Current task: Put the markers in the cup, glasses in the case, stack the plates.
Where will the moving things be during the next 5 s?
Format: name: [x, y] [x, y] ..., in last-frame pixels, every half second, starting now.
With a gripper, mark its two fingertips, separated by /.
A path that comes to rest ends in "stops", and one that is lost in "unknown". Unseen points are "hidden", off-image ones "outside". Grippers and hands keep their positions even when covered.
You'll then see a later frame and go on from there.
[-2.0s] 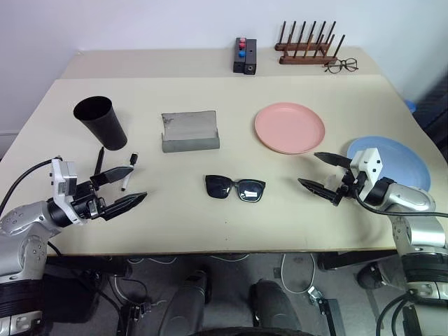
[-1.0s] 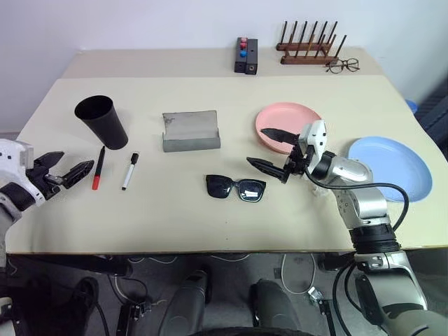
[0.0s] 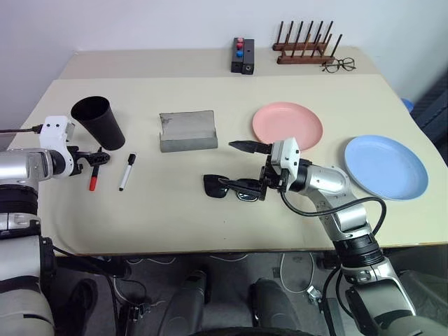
black marker with red cap: [98, 169] [96, 170] [76, 193] [74, 205] [75, 207] [80, 178] [90, 129] [99, 81] [81, 63] [89, 92] hidden
left gripper: [107, 156]/[110, 158] [103, 160]/[104, 167] [83, 182]/[83, 191] [90, 194]/[90, 198] [96, 195]/[96, 198] [97, 165]/[98, 169] [98, 115]/[100, 119] [99, 65]/[102, 70] [75, 49]/[80, 51] [74, 69]/[87, 71] [95, 95]/[113, 97]
right gripper: [228, 144]/[218, 179] [230, 144]/[218, 179] [230, 144]/[218, 180] [227, 146]/[217, 183] [225, 147]/[215, 183] [228, 142]/[218, 178] [234, 134]/[224, 169] [240, 125]/[229, 160] [242, 123]/[230, 157] [243, 124]/[231, 157] [246, 126]/[235, 159]

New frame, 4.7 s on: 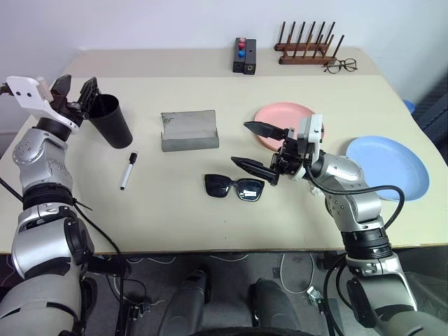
white marker with black cap: [129, 171] [129, 171] [129, 171] [129, 171] [129, 171] [128, 176] [133, 159] [113, 102] [76, 70] [83, 89] [86, 97]
left gripper: [70, 74]/[95, 77] [112, 109]/[125, 111] [138, 143]/[142, 145] [145, 155]/[149, 157] [146, 153]/[149, 156] [142, 157]/[144, 163] [144, 138]/[145, 144] [114, 71]/[119, 73] [65, 34]/[72, 36] [71, 58]/[77, 61] [72, 65]/[88, 69]
right gripper: [244, 124]/[231, 158] [248, 127]/[237, 161] [251, 130]/[241, 163] [251, 132]/[241, 165] [251, 132]/[241, 165] [252, 132]/[241, 165] [252, 131]/[241, 163] [254, 127]/[242, 158] [256, 123]/[243, 153] [256, 125]/[242, 156] [255, 127]/[242, 158]

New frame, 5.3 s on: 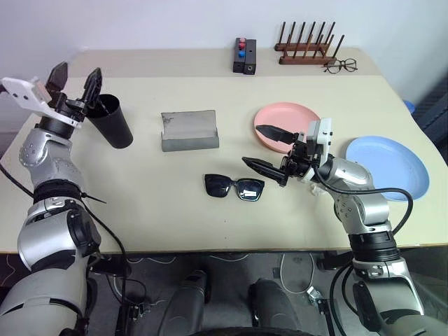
grey glasses case: [190, 132] [190, 132] [190, 132] [185, 138] [165, 162] [158, 179] [160, 183] stops
left gripper: [66, 62]/[99, 67] [158, 108]/[176, 127] [190, 136]/[201, 149] [190, 150]/[194, 155] [165, 174]/[168, 180] [158, 192]/[160, 199] [160, 195]/[164, 201] [200, 157]/[198, 185] [230, 161]/[226, 188] [238, 174]/[234, 193] [237, 179]/[237, 188]
right gripper: [255, 127]/[242, 158] [270, 135]/[257, 165] [275, 138]/[261, 167] [283, 139]/[267, 167] [285, 136]/[270, 165] [281, 141]/[269, 170] [274, 155]/[267, 190] [278, 150]/[271, 183] [285, 150]/[276, 183] [287, 149]/[277, 182] [288, 150]/[277, 183]

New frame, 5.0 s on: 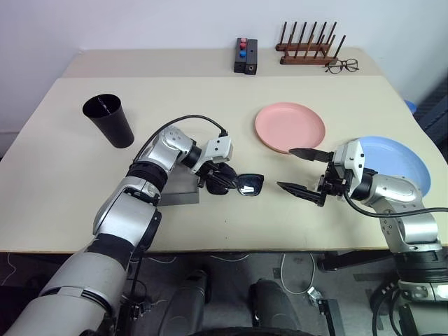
black sunglasses: [234, 183] [237, 179] [211, 154] [162, 174] [157, 184] [159, 190] stops
left gripper: [237, 179]/[237, 188] [239, 174]/[239, 180] [214, 148]/[214, 153] [167, 168]/[167, 174] [160, 179]/[162, 185] [162, 188]/[164, 194] [166, 186]/[164, 198] [165, 176]/[163, 195] [165, 167]/[162, 191] [164, 140]/[165, 143] [162, 157]/[163, 159]
right gripper: [288, 150]/[277, 183] [289, 150]/[277, 183] [287, 148]/[275, 181] [281, 148]/[271, 181] [275, 141]/[265, 175] [276, 144]/[266, 177] [277, 144]/[267, 178] [277, 143]/[266, 176] stops

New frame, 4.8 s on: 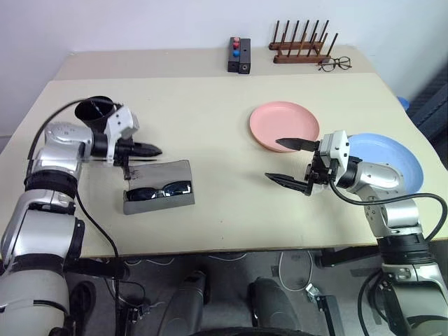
grey glasses case: [158, 187] [157, 194] [155, 204] [154, 207] stops
black sunglasses: [158, 192] [158, 196] [156, 204] hidden hidden hidden hidden hidden hidden hidden hidden
blue plate: [386, 167] [386, 167] [386, 167] [386, 167] [386, 167] [386, 167] [386, 167] [384, 158] [380, 143] [297, 114] [285, 123]
left gripper: [162, 150]/[162, 153] [163, 167]/[164, 169] [162, 183]/[162, 186] [158, 196]/[158, 199] [159, 201]/[159, 204] [170, 160]/[170, 176] [187, 134]/[188, 161] [193, 133]/[196, 163] [193, 132]/[197, 162] [174, 126]/[187, 152] [171, 126]/[185, 152]
right gripper: [275, 141]/[265, 174] [276, 141]/[265, 175] [276, 141]/[265, 175] [275, 142]/[264, 175] [275, 143]/[264, 176] [284, 134]/[270, 164] [325, 142]/[306, 166] [352, 150]/[337, 166] [359, 150]/[355, 155] [284, 129]/[280, 134] [275, 126]/[264, 146]

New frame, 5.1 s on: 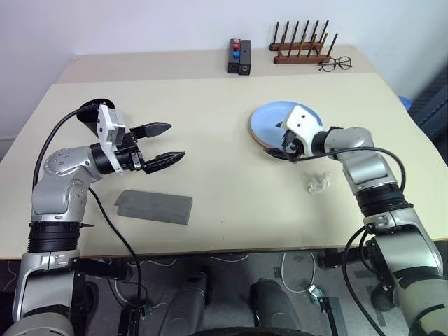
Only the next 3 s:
crumpled white tissue: [321, 183] [321, 183] [322, 181] [314, 154] [292, 140] [281, 139] [281, 139]
left gripper: [171, 126]/[186, 153] [179, 134]/[188, 162] [181, 135]/[190, 163] [181, 134]/[190, 162] [175, 132]/[186, 159] [170, 136]/[184, 161] [167, 144]/[182, 169]
right gripper: [276, 125]/[263, 149] [318, 155]/[305, 177] [315, 171]/[311, 178] [307, 144]/[305, 149] [293, 127]/[286, 135] [288, 110]/[275, 129] [290, 125]/[279, 149]

